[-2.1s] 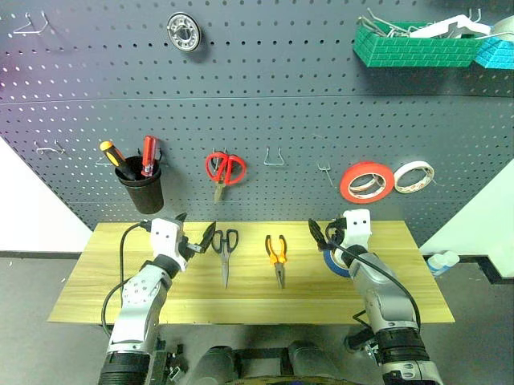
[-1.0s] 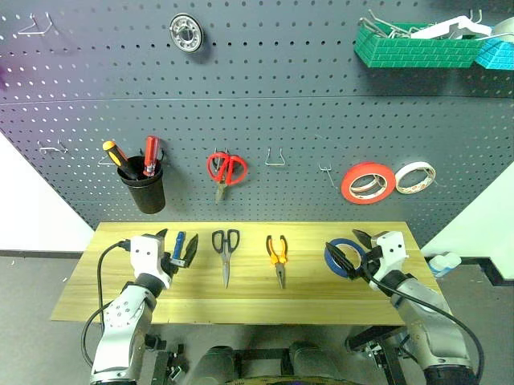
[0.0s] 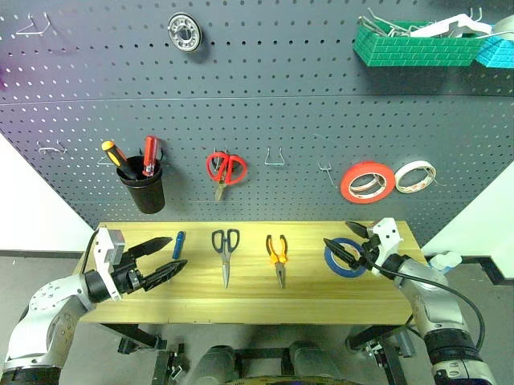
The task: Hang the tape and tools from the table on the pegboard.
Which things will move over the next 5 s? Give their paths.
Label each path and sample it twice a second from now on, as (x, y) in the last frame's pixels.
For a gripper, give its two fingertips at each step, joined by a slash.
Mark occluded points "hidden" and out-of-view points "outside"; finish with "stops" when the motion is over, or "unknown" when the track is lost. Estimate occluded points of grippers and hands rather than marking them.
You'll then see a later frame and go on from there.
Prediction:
blue tape roll: (345, 257) (345, 257) (345, 257) (346, 254) (346, 248) (348, 246) (347, 245) (342, 245) (340, 243) (343, 228) (346, 211)
blue-handled scissors: (225, 253) (225, 253) (225, 252) (225, 249) (224, 243) (224, 241) (224, 241) (224, 241) (224, 243) (225, 248) (225, 250)
left gripper: (172, 238)/(188, 261) (170, 233)/(187, 254) (172, 233)/(191, 254) (171, 235)/(191, 256) (173, 237)/(195, 258) (175, 234)/(199, 255) (177, 234)/(199, 256) (176, 231)/(198, 253) (172, 234)/(192, 256) (168, 243)/(183, 269) (163, 248)/(175, 278)
right gripper: (324, 238)/(345, 222) (325, 243)/(347, 227) (323, 253)/(346, 237) (322, 258)/(345, 242) (323, 265)/(345, 249) (320, 262)/(339, 246) (323, 262)/(338, 248) (328, 259)/(334, 254) (327, 256)/(334, 250) (327, 243)/(334, 236) (328, 227)/(337, 221)

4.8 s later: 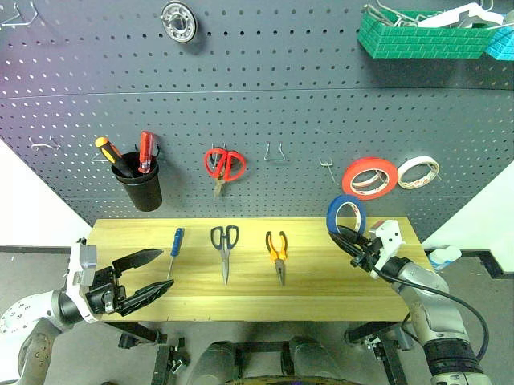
blue tape roll: (346, 217) (347, 202) (347, 187) (338, 180) (323, 183) (323, 185) (329, 184) stops
left gripper: (163, 250)/(174, 281) (164, 243)/(176, 274) (165, 237)/(177, 266) (171, 232)/(183, 262) (174, 233)/(187, 263) (174, 233)/(188, 264) (156, 245)/(172, 273) (147, 257)/(165, 285) (143, 262)/(162, 292) (141, 264)/(160, 294) (139, 263)/(158, 294)
right gripper: (328, 233)/(337, 226) (327, 219)/(337, 212) (326, 206)/(337, 198) (317, 197)/(327, 190) (308, 205)/(329, 190) (304, 224)/(328, 206) (283, 238)/(305, 224) (270, 246)/(292, 234) (263, 251)/(286, 243) (265, 252)/(286, 249) (268, 256)/(285, 255)

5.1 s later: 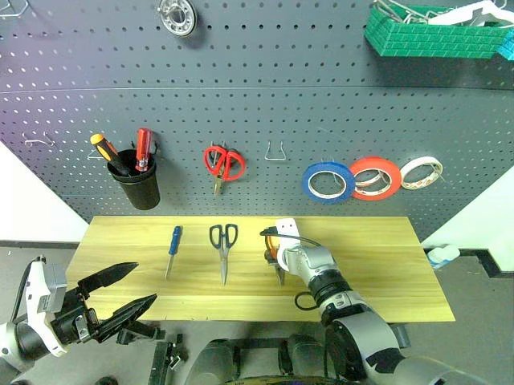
orange-handled pliers: (277, 256) (269, 249) (262, 241) (279, 246) (284, 231) (280, 180) (278, 132) (278, 117) (277, 105) (275, 113) (274, 133)
left gripper: (138, 263)/(157, 294) (138, 262)/(157, 294) (138, 261)/(157, 294) (145, 249)/(162, 280) (157, 234)/(173, 262) (162, 223)/(178, 252) (159, 224)/(175, 252) (156, 233)/(173, 261) (156, 234)/(173, 261) (154, 239)/(171, 267) (149, 252)/(166, 282)
right gripper: (268, 257)/(285, 256) (263, 251)/(277, 249) (258, 245)/(268, 242) (272, 251)/(286, 242) (276, 237)/(292, 227) (270, 188)/(289, 180) (266, 139)/(287, 133) (265, 122)/(288, 119) (264, 109)/(288, 107) (262, 118)/(286, 114) (263, 140)/(285, 134)

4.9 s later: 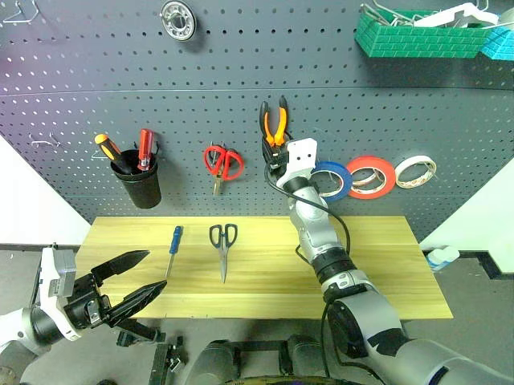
orange-handled pliers: (275, 132) (274, 138) (275, 140) (277, 140) (276, 139) (276, 139) (277, 143) (274, 145) (274, 146) (272, 146) (270, 145)
left gripper: (149, 251)/(167, 281) (146, 258)/(162, 289) (141, 266)/(156, 298) (142, 261)/(157, 292) (147, 253)/(163, 283) (156, 244)/(172, 273) (171, 229)/(186, 257) (181, 221)/(202, 234) (190, 228)/(213, 238) (198, 233)/(224, 238) (200, 237)/(225, 241)
right gripper: (263, 138)/(285, 132) (261, 146)/(286, 139) (255, 146)/(291, 135) (259, 136)/(295, 122) (250, 128)/(290, 109) (262, 117)/(305, 96) (281, 157)/(311, 134) (306, 228)/(316, 198) (316, 241)/(325, 208) (319, 245)/(329, 211) (321, 243)/(331, 210)

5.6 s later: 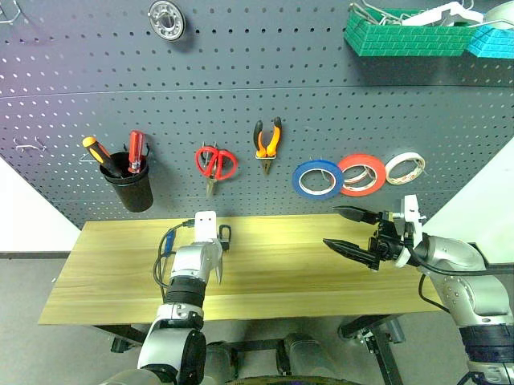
blue-handled scissors: (218, 249) (216, 249) (216, 247) (215, 247) (211, 247) (211, 247) (210, 237) (199, 243) (199, 236) (201, 225) (201, 213)
left gripper: (202, 243)/(226, 244) (202, 249)/(226, 251) (202, 249)/(224, 251) (204, 250)/(223, 250) (208, 251)/(214, 251) (208, 251)/(214, 251) (206, 241)/(212, 243) (193, 245)/(200, 248) (192, 236)/(198, 241) (193, 227)/(200, 232) (191, 213)/(199, 220)
right gripper: (323, 240)/(333, 208) (323, 235)/(335, 205) (321, 233)/(334, 202) (325, 240)/(335, 206) (326, 240)/(337, 207) (326, 235)/(338, 202) (324, 231)/(335, 199) (327, 233)/(337, 200) (336, 241)/(342, 208) (344, 243)/(345, 211) (353, 241)/(352, 209)

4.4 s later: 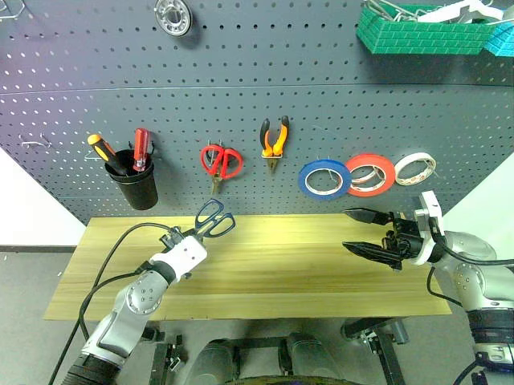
blue-handled scissors: (202, 228) (201, 215) (202, 203) (202, 193) (202, 188) (205, 180) (210, 177) (217, 177) (216, 179) (214, 178) (217, 172)
left gripper: (194, 229)/(200, 234) (192, 216)/(199, 223) (191, 203)/(200, 212) (191, 193)/(201, 201) (190, 190)/(199, 197) (192, 185)/(201, 190) (194, 180)/(202, 185) (192, 192)/(201, 199) (178, 209)/(192, 216) (154, 224)/(181, 229) (143, 226)/(177, 227)
right gripper: (342, 244)/(344, 211) (351, 242)/(351, 209) (359, 236)/(357, 206) (353, 246)/(354, 221) (353, 247)/(357, 221) (352, 251)/(357, 225) (351, 256)/(357, 229) (349, 253)/(356, 226) (345, 243)/(354, 218) (341, 237)/(351, 211) (337, 248)/(345, 218)

